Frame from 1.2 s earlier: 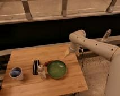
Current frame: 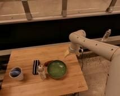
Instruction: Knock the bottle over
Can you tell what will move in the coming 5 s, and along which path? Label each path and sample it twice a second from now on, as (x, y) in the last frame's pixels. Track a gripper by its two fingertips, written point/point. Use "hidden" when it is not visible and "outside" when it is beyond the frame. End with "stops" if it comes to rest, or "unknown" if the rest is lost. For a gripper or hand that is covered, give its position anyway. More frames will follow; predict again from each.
clear plastic bottle: (42, 72) (42, 72) (42, 72) (42, 72) (42, 72) (42, 72) (42, 72) (42, 72) (42, 72) (39, 72) (31, 78)
robot's right gripper: (65, 57)/(77, 55) (67, 57)/(75, 56) (70, 56)/(72, 56) (66, 58)/(67, 58) (61, 65)/(61, 64) (60, 66)/(61, 65) (58, 70)/(58, 69) (52, 80)/(53, 79) (50, 77)/(50, 77) (43, 69)/(44, 68) (37, 69)/(38, 68)

